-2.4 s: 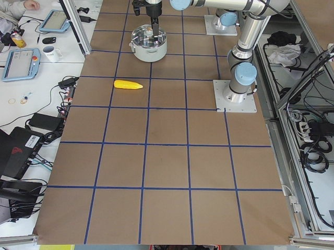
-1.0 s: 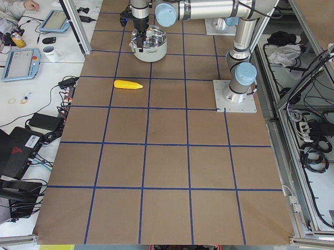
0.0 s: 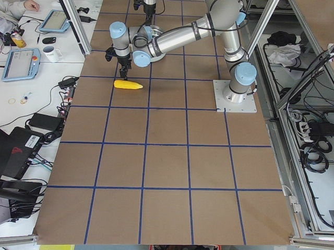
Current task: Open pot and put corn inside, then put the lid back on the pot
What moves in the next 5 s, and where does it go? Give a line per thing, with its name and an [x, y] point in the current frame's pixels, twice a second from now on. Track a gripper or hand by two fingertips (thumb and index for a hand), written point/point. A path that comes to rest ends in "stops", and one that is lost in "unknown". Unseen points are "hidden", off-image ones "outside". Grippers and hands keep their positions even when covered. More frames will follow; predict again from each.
yellow corn cob: [128, 85] [128, 85] [128, 85] [130, 78] [133, 71] [136, 62] [141, 50] [147, 39] [151, 31] [149, 35] [148, 38]
glass pot lid: [149, 36] [149, 36] [149, 36] [148, 32] [148, 26] [148, 22] hidden hidden hidden hidden hidden
person's hand: [38, 6]/[38, 11] [38, 6]/[38, 11] [38, 6]/[38, 11] [36, 4]/[37, 8] [35, 2]/[36, 5] [33, 1]/[34, 3] [34, 3]/[35, 6] [34, 5]/[35, 9] [34, 7]/[35, 11] outside outside
robot's left gripper: [126, 80]/[130, 70] [125, 86]/[129, 76] [126, 89]/[129, 79] [127, 87]/[128, 82] [131, 79]/[131, 73] [135, 64]/[135, 60] [143, 42]/[143, 38] [151, 33]/[152, 30] [148, 34]/[149, 31] [147, 38]/[148, 34] [147, 39]/[148, 35]
robot's right gripper: [147, 33]/[150, 25] [148, 34]/[149, 28] [148, 34]/[149, 29] [148, 34]/[149, 29] [147, 32]/[148, 28] [148, 17]/[148, 13] outside outside outside stops

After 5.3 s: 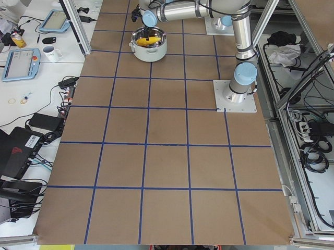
glass pot lid: hidden hidden hidden [150, 5] [149, 10] [149, 19] [149, 28] [149, 33] stops
person's hand: outside outside [30, 4]/[30, 8] [35, 9]/[34, 16] [36, 10]/[36, 16] [37, 9]/[38, 14] stops
robot's left gripper: [148, 40]/[150, 32] [145, 39]/[147, 30] [142, 43]/[143, 33] [142, 44]/[143, 34] [142, 44]/[143, 35] [143, 43]/[143, 33] [143, 43]/[144, 33] [144, 43]/[144, 33] [144, 42]/[145, 32] stops
robot's right gripper: outside outside outside outside [152, 4]/outside [147, 21]/[148, 17] [147, 29]/[148, 25] [149, 31]/[149, 27] stops

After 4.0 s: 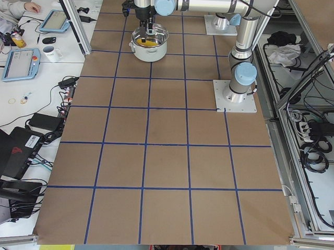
robot's right gripper: [150, 33]/[150, 28] [149, 34]/[150, 29] [149, 34]/[149, 29] [149, 33]/[149, 29] [147, 33]/[148, 29] [148, 33]/[148, 29] [148, 33]/[148, 29] [149, 34]/[149, 29] [148, 34]/[149, 26] [150, 19]/[151, 11] outside

